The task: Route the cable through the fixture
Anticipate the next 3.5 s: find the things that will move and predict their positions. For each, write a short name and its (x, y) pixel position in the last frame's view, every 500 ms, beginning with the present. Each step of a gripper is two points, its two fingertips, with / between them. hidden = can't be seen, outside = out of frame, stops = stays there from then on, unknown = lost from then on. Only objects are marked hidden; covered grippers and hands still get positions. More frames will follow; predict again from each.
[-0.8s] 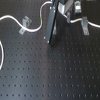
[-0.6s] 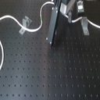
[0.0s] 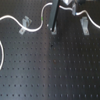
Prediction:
white cable: (42, 16) (43, 16) (44, 16) (45, 16) (44, 17) stops
robot gripper: (74, 15)/(75, 15) (77, 15)/(79, 15) (78, 16)/(80, 16) (80, 17)/(82, 17) (77, 18)/(79, 18) (74, 20)/(76, 19) (73, 20)/(75, 20) (73, 20)/(75, 20)

